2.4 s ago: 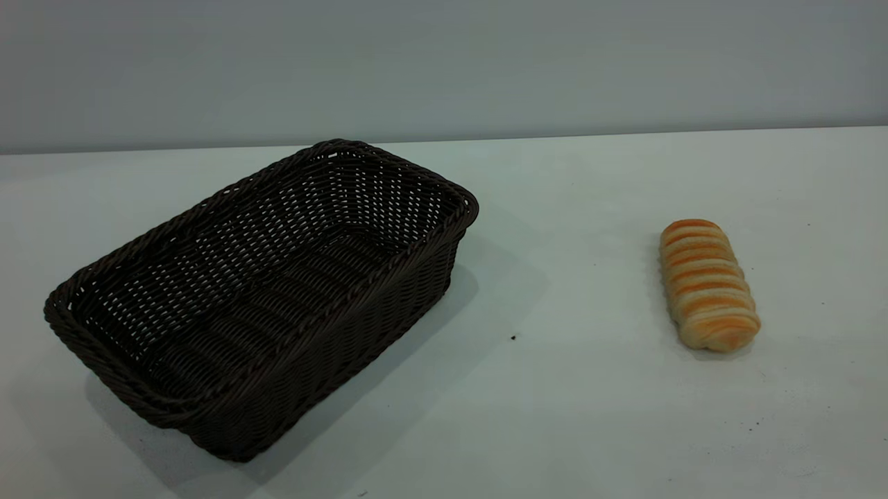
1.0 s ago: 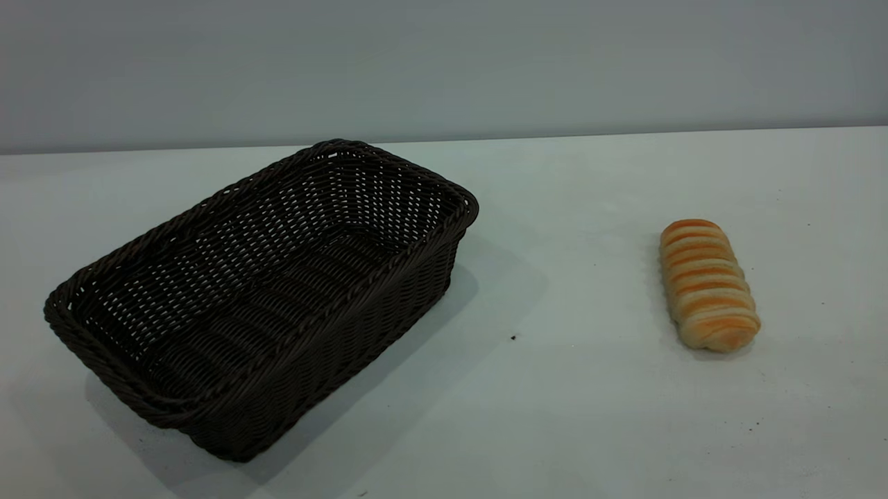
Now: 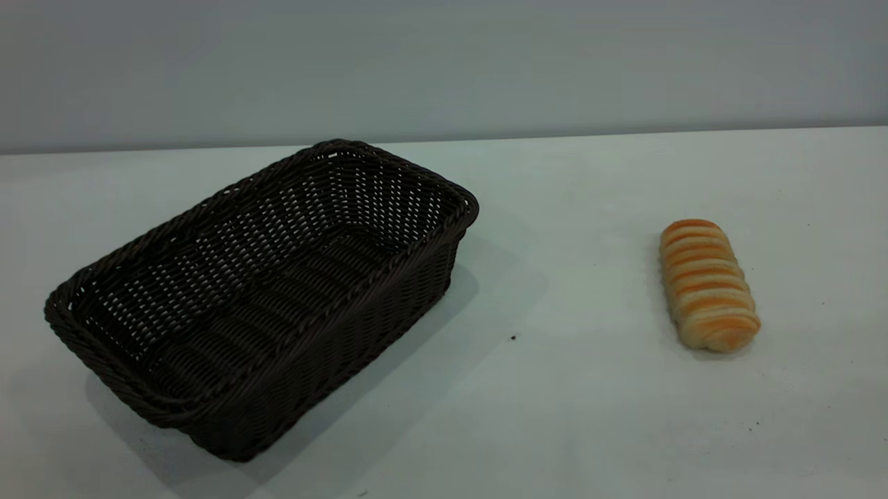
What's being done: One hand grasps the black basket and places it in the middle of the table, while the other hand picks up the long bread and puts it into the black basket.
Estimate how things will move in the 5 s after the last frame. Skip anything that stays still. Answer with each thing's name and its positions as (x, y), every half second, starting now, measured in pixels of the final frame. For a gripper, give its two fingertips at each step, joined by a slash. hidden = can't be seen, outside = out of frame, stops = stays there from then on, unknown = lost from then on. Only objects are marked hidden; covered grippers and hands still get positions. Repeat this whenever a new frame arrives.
black wicker basket: (264, 297) (264, 297) (264, 297) (264, 297) (264, 297) (264, 297) (298, 285) (366, 252) (388, 280) stops
robot's left gripper: outside outside outside/(6, 231) (1, 328)/(70, 286) (55, 375)/(116, 333) (128, 422)/(177, 383) (163, 388)/(178, 376) (222, 275)/(236, 271) (251, 310)/(264, 306) (215, 283)/(262, 275) (138, 131)/(196, 124)

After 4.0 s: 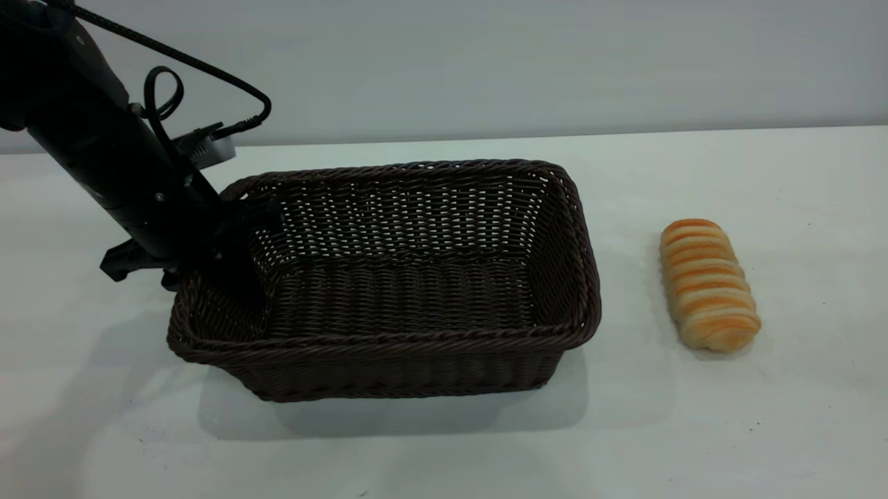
long striped bread: (709, 286) (709, 286) (709, 286) (709, 286) (709, 286) (708, 286) (658, 284) (570, 282) (481, 280) (494, 278) (501, 277)
robot's left gripper: (251, 310)/(264, 306) (215, 283)/(262, 275) (138, 131)/(196, 124) outside outside outside outside outside outside outside outside
robot's right gripper: outside outside outside (819, 167)/(881, 172) (728, 239)/(780, 231) (690, 288)/(739, 280) (693, 219)/(698, 219) (535, 149)/(539, 148) (448, 224)/(488, 212) (654, 187)/(701, 174) outside

